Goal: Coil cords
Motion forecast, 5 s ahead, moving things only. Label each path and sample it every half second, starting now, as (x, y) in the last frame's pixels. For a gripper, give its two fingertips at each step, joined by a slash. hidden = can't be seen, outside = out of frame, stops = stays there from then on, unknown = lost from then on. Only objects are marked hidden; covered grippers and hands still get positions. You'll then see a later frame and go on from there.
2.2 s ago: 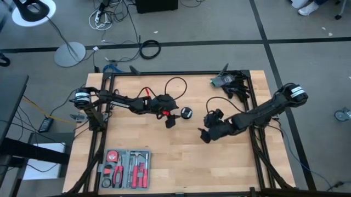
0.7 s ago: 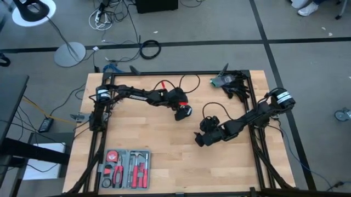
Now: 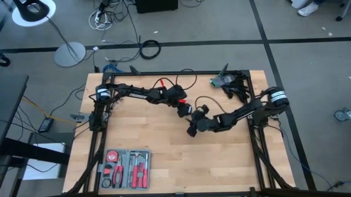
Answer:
black cord spool: (186, 111) (186, 111) (186, 111) (186, 112) (186, 114) (186, 115) (186, 115) (186, 115) (185, 114) (180, 102) (174, 85)
thin brown cord: hidden hidden hidden hidden (184, 122) (185, 123) (185, 123) (185, 123) (187, 124) (195, 121) (207, 113)
robot's left gripper: (185, 102)/(187, 107) (185, 103)/(187, 107) (185, 102)/(188, 107) (185, 103)/(187, 107) (186, 106)/(187, 111) (184, 109)/(185, 114) (185, 108)/(186, 113) (183, 107)/(185, 114) (183, 104)/(185, 113) (180, 101)/(183, 110) (179, 102)/(182, 110)
robot's right gripper: (186, 118)/(189, 114) (184, 120)/(186, 117) (182, 117)/(184, 114) (182, 117)/(182, 117) (185, 126)/(185, 126) (185, 126)/(185, 126) (185, 126)/(185, 126) (185, 126)/(185, 126) (186, 130)/(186, 130) (211, 135)/(211, 135) (233, 140)/(234, 140)

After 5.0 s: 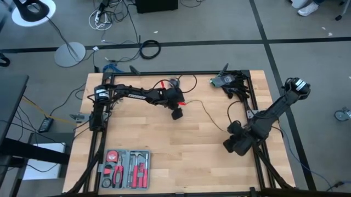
black cord spool: (174, 84) (170, 83) (169, 82) (169, 82) (169, 82) (170, 87) (172, 101) (173, 113) stops
thin brown cord: (207, 113) (205, 114) (200, 108) (196, 104) (196, 104) (197, 106) (200, 113) (201, 118) (201, 120) stops
robot's left gripper: (179, 101)/(182, 110) (180, 95)/(184, 104) (174, 80)/(179, 88) (164, 71)/(171, 78) (164, 75)/(171, 81) (165, 82)/(172, 88) (169, 96)/(174, 104) (168, 103)/(173, 112) stops
robot's right gripper: (231, 140)/(232, 139) (217, 139)/(218, 138) (206, 130)/(209, 125) (196, 127)/(201, 120) (195, 127)/(199, 120) (195, 126)/(199, 119) (195, 128)/(199, 121) (196, 132)/(199, 125) (183, 126)/(185, 120) (182, 122)/(183, 118) (186, 120)/(186, 119)

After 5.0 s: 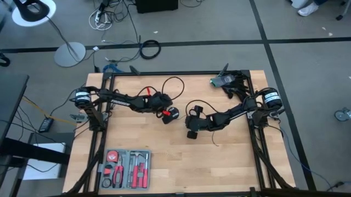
thin brown cord: (201, 121) (201, 121) (201, 121) (201, 122) (201, 125) (201, 128) (209, 131) (213, 133) stops
robot's left gripper: (169, 103)/(173, 111) (169, 103)/(173, 111) (170, 104)/(174, 112) (171, 104)/(175, 113) (171, 105)/(175, 113) (171, 104)/(175, 112) (170, 103)/(174, 111) (170, 103)/(174, 111) (171, 104)/(175, 112) (175, 106)/(178, 114) (170, 96)/(174, 104)
robot's right gripper: (186, 120)/(186, 119) (180, 121)/(180, 120) (182, 117)/(182, 113) (183, 121)/(183, 118) (187, 119)/(187, 117) (202, 128)/(202, 128) (226, 146)/(226, 146) (232, 145)/(232, 145) (221, 142)/(223, 139) (217, 137)/(219, 134) (217, 137)/(218, 134)

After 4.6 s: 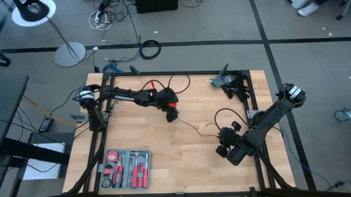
robot's left gripper: (175, 104)/(179, 113) (169, 96)/(174, 104) (169, 101)/(173, 109) stops
robot's right gripper: (217, 136)/(219, 134) (216, 137)/(218, 135) (215, 135)/(216, 133) (196, 125)/(197, 123) (186, 121)/(188, 117) (177, 125)/(180, 120) (176, 120)/(176, 120) (184, 126)/(184, 126) (214, 135)/(214, 135) (223, 136)/(223, 135) (208, 133)/(211, 129)

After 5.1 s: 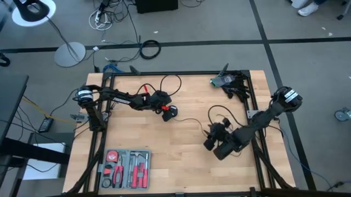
robot's right gripper: (205, 130)/(209, 126) (179, 124)/(182, 117) (177, 123)/(177, 121) (201, 140)/(201, 140) (234, 155)/(234, 154) (215, 139)/(217, 137) (188, 131)/(192, 124) (172, 126)/(175, 121) (180, 128)/(180, 128) (207, 142)/(207, 142) (231, 155)/(231, 155)

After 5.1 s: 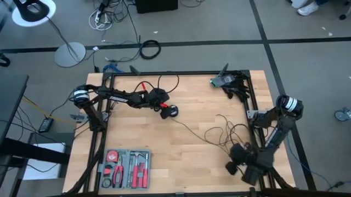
black cord spool: (173, 111) (174, 110) (174, 110) (174, 110) (174, 110) (172, 110) (171, 110) (171, 110) (171, 110) (171, 110) (183, 112)
robot's right gripper: (230, 155)/(230, 155) (212, 143)/(214, 141) (192, 127)/(195, 123) (180, 120)/(182, 115) (174, 124)/(176, 120) (181, 125)/(181, 125) (217, 153)/(217, 153) (215, 139)/(215, 139) (181, 125)/(182, 123) (168, 129)/(170, 123) (184, 136)/(184, 136)

